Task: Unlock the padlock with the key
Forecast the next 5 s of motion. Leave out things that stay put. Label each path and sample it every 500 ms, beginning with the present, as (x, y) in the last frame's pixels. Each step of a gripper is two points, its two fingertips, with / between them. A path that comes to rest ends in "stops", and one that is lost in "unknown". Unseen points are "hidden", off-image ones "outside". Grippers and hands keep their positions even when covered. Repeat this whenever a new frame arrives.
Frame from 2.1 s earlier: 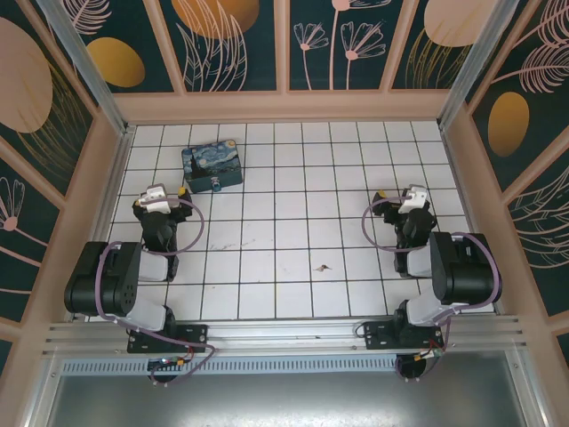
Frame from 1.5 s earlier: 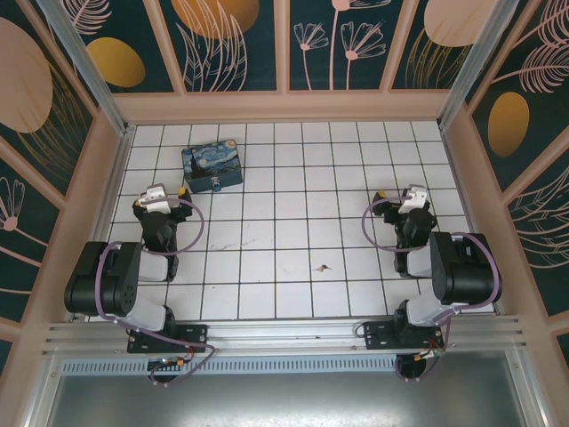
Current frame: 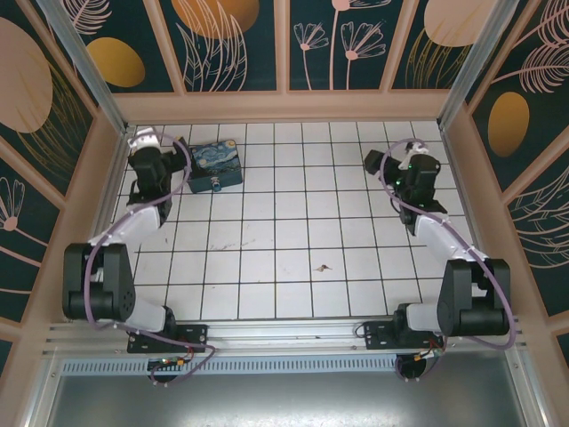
blue Starry Night tin box: (212, 166) (230, 174) (247, 181) (265, 189) (278, 199) stops
small blue padlock: (216, 186) (231, 194) (245, 201) (260, 209) (276, 222) (281, 222) stops
robot's left gripper: (144, 151)/(175, 141) (163, 147)/(189, 137) (186, 154)/(208, 144) (237, 174)/(258, 167) (240, 189)/(259, 179) (253, 197)/(271, 188) (244, 194)/(266, 184) (237, 192)/(261, 183) (237, 197)/(260, 189) (237, 201)/(260, 192) (239, 204)/(260, 195)
robot's right gripper: (373, 153)/(397, 164) (345, 164)/(369, 174) (342, 169)/(365, 181) (327, 177)/(349, 189) (299, 195)/(321, 206) (292, 189)/(315, 200) (293, 188)/(316, 200) (307, 205)/(329, 216) (309, 252)/(329, 262) (319, 256)/(331, 268) (318, 258)/(329, 269)

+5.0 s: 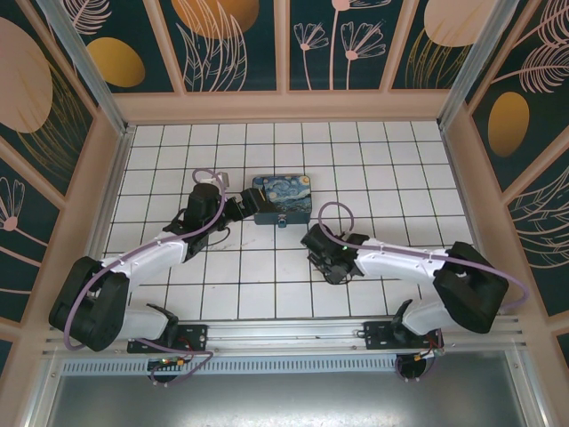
robot's left gripper: (239, 204)/(260, 195) (240, 206)/(260, 197) (241, 208)/(261, 198) (242, 210)/(262, 201) (237, 210)/(257, 200) (244, 218)/(262, 206) (253, 221)/(265, 207) (259, 211)/(263, 193) (252, 211)/(259, 194) (248, 216)/(258, 200) (246, 216)/(257, 201)
robot's right gripper: (318, 258)/(330, 269) (316, 261)/(327, 271) (320, 265)/(327, 271) (319, 265)/(319, 265) (314, 259)/(314, 259) (312, 251)/(312, 251) (301, 235)/(302, 235) (293, 207)/(293, 207) (290, 241)/(290, 242) (293, 251)/(308, 260) (289, 249)/(308, 256)

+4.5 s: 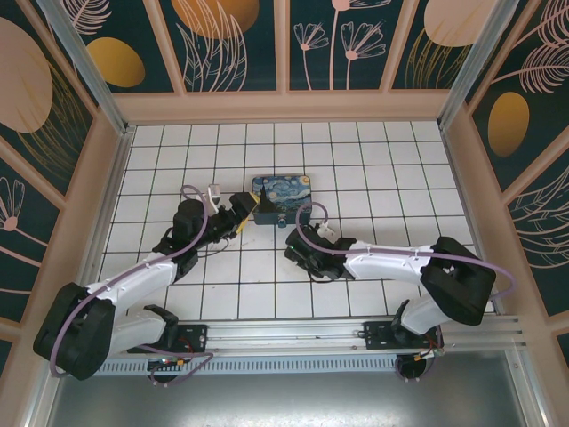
robot's left gripper: (248, 216)/(258, 200) (246, 216)/(257, 201) (246, 217)/(257, 201) (246, 218)/(258, 202) (246, 219)/(258, 203) (246, 219)/(258, 203) (246, 218)/(259, 203) (255, 213)/(260, 200) (261, 215)/(264, 207) (266, 221)/(269, 213) (270, 219)/(273, 213)
robot's right gripper: (293, 251)/(308, 260) (289, 249)/(308, 256) (294, 256)/(311, 259) (295, 261)/(310, 263) (301, 262)/(309, 263) (304, 260)/(304, 260) (300, 251)/(300, 251) (297, 230)/(297, 230) (293, 213)/(293, 213) (287, 213)/(288, 213) (283, 214)/(283, 214)

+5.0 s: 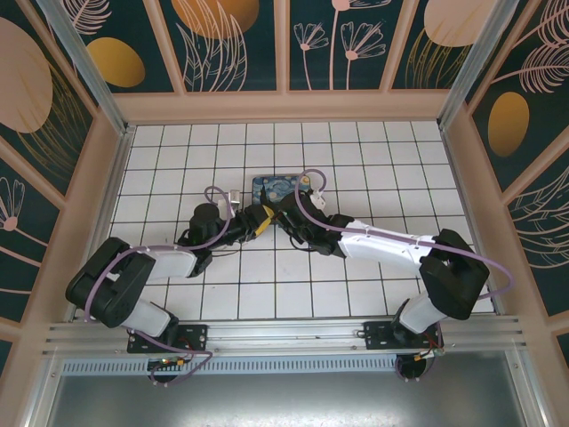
robot's left gripper: (270, 219)/(273, 213) (271, 219)/(273, 214) (271, 217)/(272, 215) (272, 215)/(272, 215) (272, 208)/(273, 208) (278, 210)/(279, 210) (281, 211)/(281, 211) stops
robot's right gripper: (283, 214)/(283, 214) (281, 215)/(281, 215) (280, 216)/(280, 216) (285, 214)/(294, 223) (303, 206)/(316, 215) (290, 207)/(299, 209) (284, 208)/(291, 209) (284, 210)/(288, 211) (285, 211)/(288, 211) (286, 212)/(288, 212) (287, 215)/(289, 215)

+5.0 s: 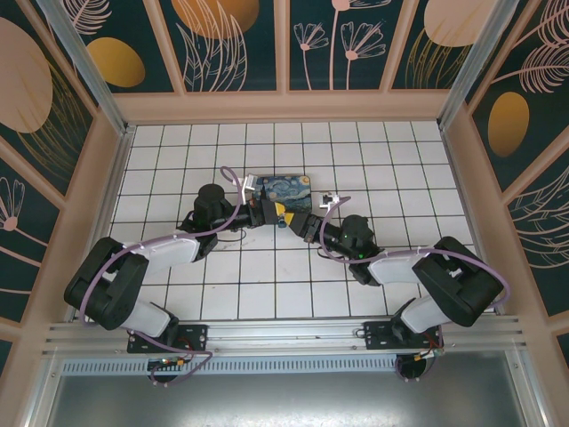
small metal key: (283, 215) (283, 215) (283, 215) (283, 215) (283, 214) (296, 214) hidden hidden hidden hidden hidden
robot's left gripper: (284, 209)/(284, 209) (284, 208)/(284, 208) (284, 208)/(284, 208) (284, 209)/(284, 209) (283, 208)/(283, 208) (272, 205)/(281, 201) (259, 217)/(277, 216) (265, 231)/(285, 233) (270, 226)/(289, 230) (275, 224)/(294, 230) (278, 219)/(298, 226)
robot's right gripper: (287, 215)/(289, 215) (286, 213)/(288, 214) (288, 212)/(290, 212) (287, 213)/(288, 213) (287, 213)/(287, 213) (297, 210)/(297, 210) (315, 191)/(315, 191) (305, 190)/(305, 190) (304, 192)/(304, 192) stops

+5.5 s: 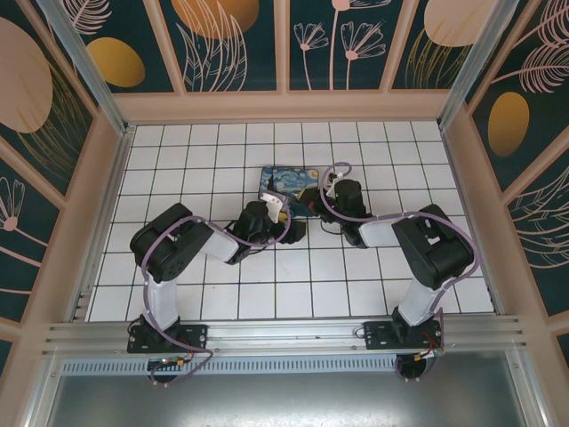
robot's left gripper: (286, 217)/(305, 224) (284, 213)/(304, 220) (289, 217)/(307, 222) (287, 217)/(304, 219) (286, 213)/(302, 213) (284, 215)/(293, 214) (284, 216)/(291, 215) (284, 217)/(288, 216) (285, 215)/(286, 215) (288, 217)/(288, 217) (290, 222)/(290, 222)
robot's right gripper: (300, 195)/(300, 195) (298, 194)/(299, 194) (298, 194)/(298, 194) (298, 194)/(298, 194) (297, 194)/(297, 194) (297, 194)/(297, 194) (297, 194)/(297, 194) (296, 194)/(297, 194) (294, 189)/(294, 189) (298, 185)/(298, 185) (308, 224)/(308, 224)

